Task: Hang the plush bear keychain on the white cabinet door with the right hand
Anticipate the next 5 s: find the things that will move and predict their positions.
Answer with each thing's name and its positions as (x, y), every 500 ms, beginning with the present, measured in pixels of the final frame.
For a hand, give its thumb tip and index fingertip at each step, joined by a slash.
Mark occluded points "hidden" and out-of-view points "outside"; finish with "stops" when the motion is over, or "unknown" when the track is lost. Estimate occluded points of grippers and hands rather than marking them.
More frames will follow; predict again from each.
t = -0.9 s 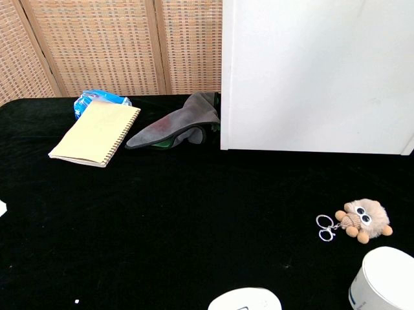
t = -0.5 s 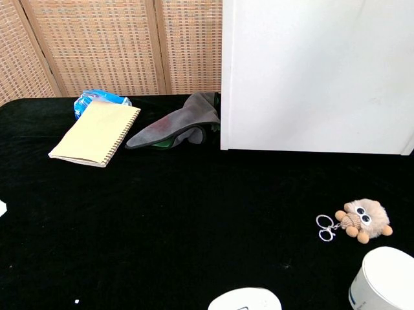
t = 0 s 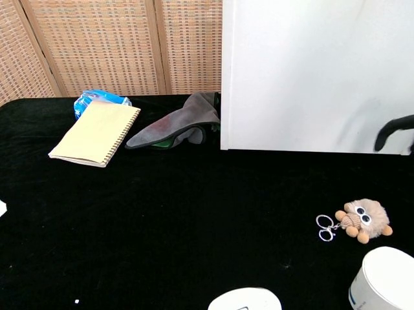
plush bear keychain: (360, 222) (360, 222) (360, 222) (360, 222) (360, 222) (360, 222) (353, 221) (317, 200) (339, 126) (367, 66) (376, 40)
right robot hand: (397, 164)/(377, 149) (351, 188)/(339, 177) (331, 207)/(323, 199) (323, 216)/(318, 209) (321, 219)/(318, 214) (320, 220)/(318, 215) (314, 211)/(312, 207) (315, 163)/(313, 158) (345, 69)/(345, 62) outside outside

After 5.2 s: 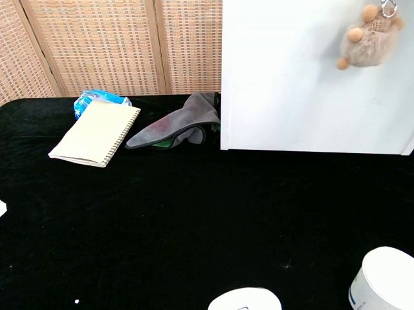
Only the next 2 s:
plush bear keychain: (371, 36) (368, 37) (358, 37) (354, 48) (353, 50)

